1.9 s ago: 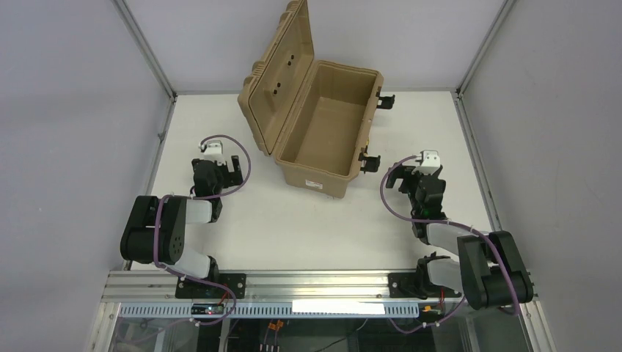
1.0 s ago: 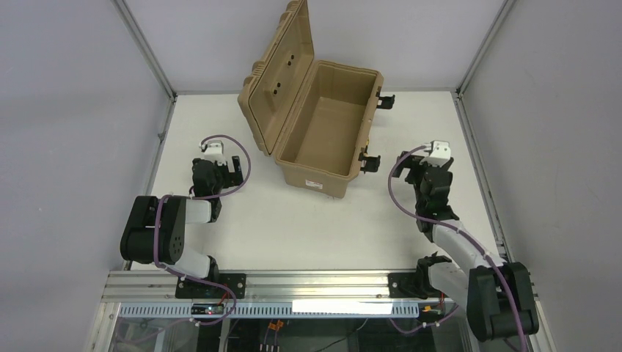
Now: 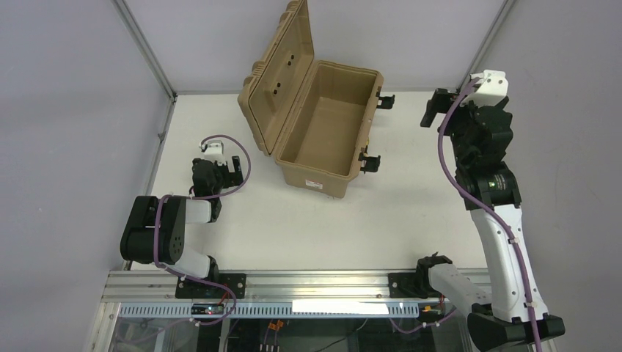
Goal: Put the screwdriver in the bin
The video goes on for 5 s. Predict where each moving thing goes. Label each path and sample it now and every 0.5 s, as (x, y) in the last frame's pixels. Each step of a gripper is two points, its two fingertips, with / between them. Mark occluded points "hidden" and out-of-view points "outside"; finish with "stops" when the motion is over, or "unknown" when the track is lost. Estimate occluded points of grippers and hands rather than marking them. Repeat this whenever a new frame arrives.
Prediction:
black and yellow screwdriver: hidden hidden hidden hidden hidden hidden hidden hidden hidden (388, 160) (398, 148)
right gripper: (425, 125)/(445, 133) (430, 119)/(451, 126) (419, 118)/(439, 123) (403, 118)/(422, 122) (388, 128)/(404, 132) (377, 143)/(391, 146) (370, 151)/(383, 153) (364, 153)/(377, 155) (365, 152)/(370, 153) (384, 153)/(390, 155) (395, 142)/(401, 144)

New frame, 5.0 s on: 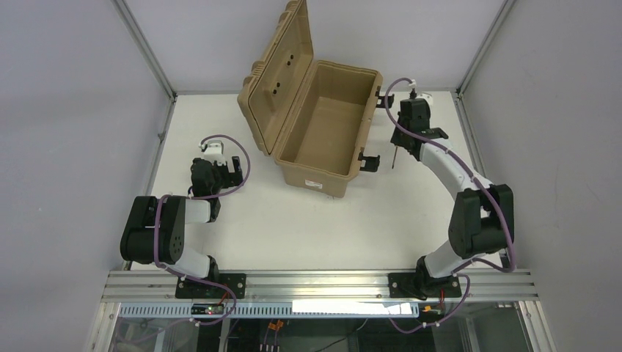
black and yellow screwdriver: (397, 150) (409, 124) (408, 111) (362, 111) (331, 114) (327, 132) (327, 148) stops
right gripper: (394, 144)/(399, 146) (407, 119)/(413, 121) (406, 106)/(412, 108) (358, 108)/(365, 109) (327, 112)/(334, 113) (323, 130)/(330, 130) (323, 145)/(329, 145) (316, 152)/(330, 152) (310, 149)/(328, 150) (306, 125)/(326, 126) (311, 99)/(330, 100)

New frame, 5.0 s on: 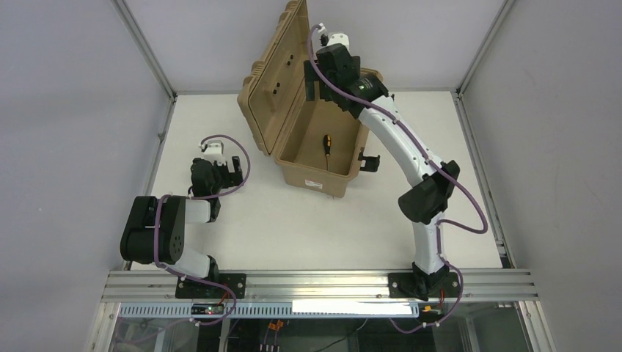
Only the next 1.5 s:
right gripper: (310, 99)/(329, 100) (347, 96)/(367, 97) (392, 91)/(413, 93) (409, 94)/(430, 96)

